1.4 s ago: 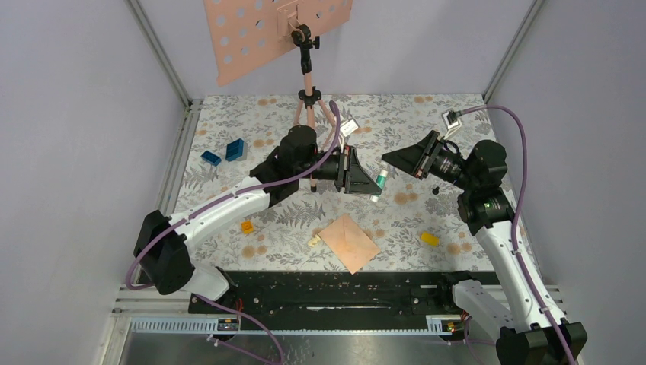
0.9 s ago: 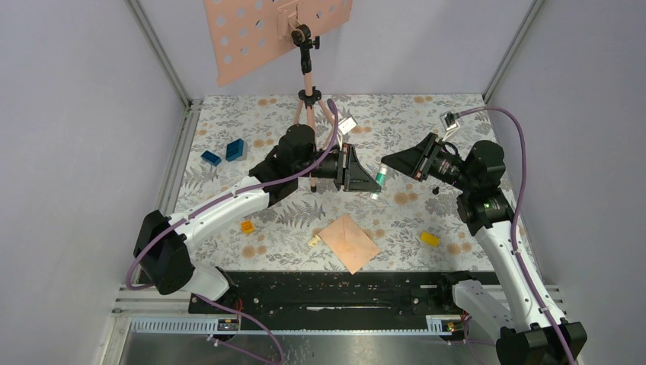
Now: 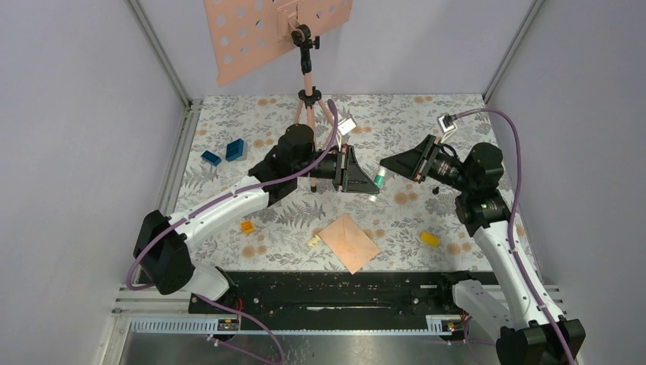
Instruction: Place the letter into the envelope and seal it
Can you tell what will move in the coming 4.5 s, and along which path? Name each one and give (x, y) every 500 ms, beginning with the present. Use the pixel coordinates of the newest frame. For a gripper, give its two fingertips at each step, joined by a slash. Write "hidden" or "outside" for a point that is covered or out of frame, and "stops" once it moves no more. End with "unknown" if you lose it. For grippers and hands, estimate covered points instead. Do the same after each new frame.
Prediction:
green and white glue stick: (378, 184) (378, 184) (376, 188) (373, 192) (370, 196) (367, 198) (362, 193) (357, 190) hidden hidden
robot's left gripper: (378, 187)/(379, 188) (377, 187)/(379, 188) (377, 189)/(378, 190) (374, 193)/(375, 193) (370, 197)/(372, 197) (367, 198)/(369, 198) (355, 173)/(357, 173) (354, 200)/(358, 200) (348, 206)/(352, 206) (345, 206)/(358, 206)
robot's right gripper: (381, 161)/(382, 162) (380, 163)/(381, 164) (377, 170)/(378, 169) (373, 174)/(375, 174) (369, 180)/(371, 179) (368, 182)/(370, 182) (369, 189)/(384, 188) (422, 188)/(451, 198) (421, 197)/(451, 207) (420, 198)/(449, 207)

